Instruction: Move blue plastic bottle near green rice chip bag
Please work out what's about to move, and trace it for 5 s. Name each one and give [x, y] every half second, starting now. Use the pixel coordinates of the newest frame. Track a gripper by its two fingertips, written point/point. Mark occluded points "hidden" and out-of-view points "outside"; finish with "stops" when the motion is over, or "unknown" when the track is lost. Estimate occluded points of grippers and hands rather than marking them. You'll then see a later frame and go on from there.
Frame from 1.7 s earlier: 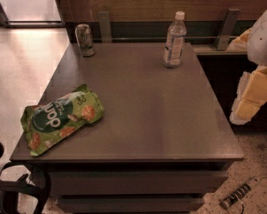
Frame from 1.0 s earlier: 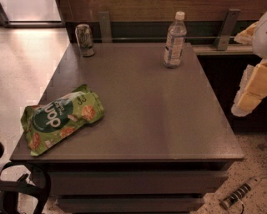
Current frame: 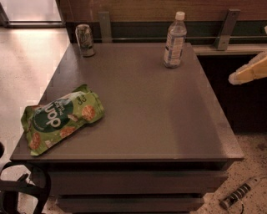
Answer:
clear plastic bottle with blue label: [175, 42] [175, 42] [175, 42] [175, 42] [175, 42] [175, 42] [175, 42] [175, 42] [175, 41] [176, 39] [180, 35]
robot gripper with yellow fingers: [231, 79]/[265, 29] [221, 64]/[259, 19] [212, 49]/[253, 9] [201, 36]/[245, 1] [191, 32]/[232, 6] [183, 34]/[220, 13] [175, 38]/[208, 19] [167, 41]/[191, 26] [166, 40]/[178, 30] [168, 37]/[175, 30] [172, 33]/[179, 26]

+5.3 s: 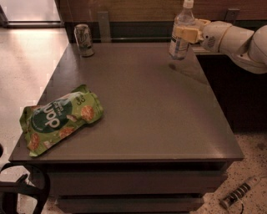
clear plastic bottle with blue label: [182, 32] [188, 34] [185, 43] [170, 56] [156, 67] [154, 68] [149, 71] [135, 82] [123, 92] [116, 97] [115, 97]
robot gripper with yellow fingers: [174, 31]/[182, 23] [180, 33]/[188, 24] [177, 46]/[186, 33] [163, 62]/[171, 44] [152, 76]/[158, 54] [151, 78]/[156, 56] [146, 80]/[151, 58] [131, 91]/[136, 70] [117, 99]/[123, 80] [108, 105]/[115, 85] [107, 107]/[113, 84]

